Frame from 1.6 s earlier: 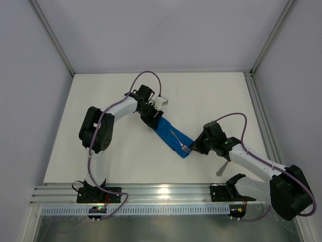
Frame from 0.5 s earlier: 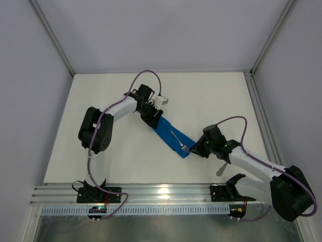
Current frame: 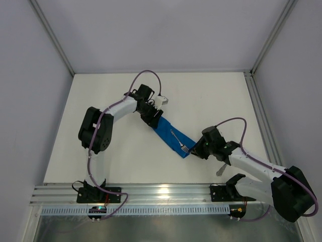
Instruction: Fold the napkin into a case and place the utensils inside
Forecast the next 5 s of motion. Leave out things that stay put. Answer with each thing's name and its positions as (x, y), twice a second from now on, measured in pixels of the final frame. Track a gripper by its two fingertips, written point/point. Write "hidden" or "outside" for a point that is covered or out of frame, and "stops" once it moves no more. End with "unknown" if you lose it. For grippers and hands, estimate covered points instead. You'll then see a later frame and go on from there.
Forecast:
blue folded napkin: (174, 137) (173, 136) (172, 134) (172, 132) (172, 130) (172, 127) (172, 124) stops
silver fork: (179, 140) (176, 136) (173, 132) (172, 129) (170, 125) (169, 122) (169, 120) stops
robot's left gripper: (153, 123)/(157, 128) (153, 123)/(157, 128) (152, 122)/(156, 127) (152, 122)/(156, 127) (152, 121)/(156, 126) (150, 121)/(154, 126) (149, 121)/(152, 126) (148, 121)/(152, 125) (146, 119)/(153, 128) (144, 111)/(153, 123) (143, 110)/(152, 122)
robot's right gripper: (190, 150)/(191, 152) (189, 150)/(189, 150) (186, 142)/(186, 142) (182, 137)/(182, 137) (181, 134)/(181, 134) (184, 129)/(184, 129) (185, 125)/(185, 125) (186, 120)/(190, 120) (202, 106)/(213, 109) (222, 151)/(235, 163) (222, 158)/(227, 164)

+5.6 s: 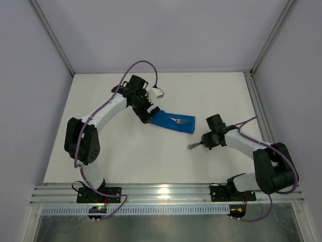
silver knife: (208, 141) (190, 139) (190, 139) (190, 139) (190, 139) (191, 142) (192, 149) (195, 148) (199, 138) (197, 128) (196, 127)
robot's left gripper: (143, 110)/(151, 122) (143, 114)/(150, 125) (126, 111)/(135, 121) (126, 112)/(135, 122) (125, 112)/(134, 122) (124, 111)/(134, 121) (124, 111)/(134, 121) (125, 112)/(134, 122) (128, 114)/(136, 123) (141, 114)/(146, 117) (146, 116)/(149, 118)
robot's right gripper: (202, 143)/(202, 143) (182, 124)/(188, 129) (179, 135)/(179, 126) (187, 147)/(184, 139) (188, 147)/(186, 140) (186, 143)/(186, 143) (187, 150)/(187, 150) (191, 148)/(191, 148) (195, 136)/(195, 136) (193, 127)/(193, 127) (192, 126)/(192, 126)

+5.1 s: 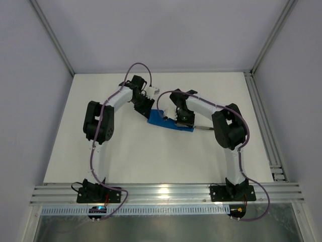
silver fork: (171, 117) (171, 117) (171, 117) (171, 117) (171, 117) (171, 117) (171, 117) (169, 117) (166, 117) (165, 117) (164, 115)
silver knife: (196, 127) (186, 124) (181, 124) (179, 124) (179, 124) (179, 124) (178, 124) (174, 123) (167, 122) (165, 121) (164, 120)
robot's right gripper: (191, 126)/(191, 126) (182, 124)/(182, 124) (177, 123)/(177, 123) (175, 127)/(175, 120) (201, 109)/(203, 108) (211, 131)/(211, 131) (205, 127)/(205, 127) (196, 125)/(196, 125) (189, 122)/(189, 122) (190, 122)/(193, 122) (187, 123)/(191, 124)

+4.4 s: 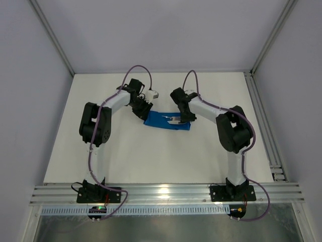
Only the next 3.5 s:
blue folded napkin: (167, 120) (165, 118) (164, 116) (156, 112) (144, 105) (141, 104) stops
silver fork: (166, 117) (164, 115) (162, 113) (155, 109) (142, 103) (138, 102) stops
silver knife: (166, 122) (165, 120) (164, 119) (157, 114) (145, 108) (141, 107) stops
robot's left gripper: (145, 118)/(147, 120) (143, 113)/(147, 117) (149, 110)/(152, 114) (140, 111)/(143, 114) (128, 105)/(133, 109) (123, 102)/(130, 106) (103, 97)/(117, 104) (79, 122)/(96, 125)
robot's right gripper: (189, 121)/(191, 121) (187, 121)/(192, 122) (186, 129)/(189, 130) (176, 112)/(178, 113) (160, 99)/(161, 100) (158, 91)/(162, 92) (190, 70)/(205, 74) (224, 109)/(242, 114)

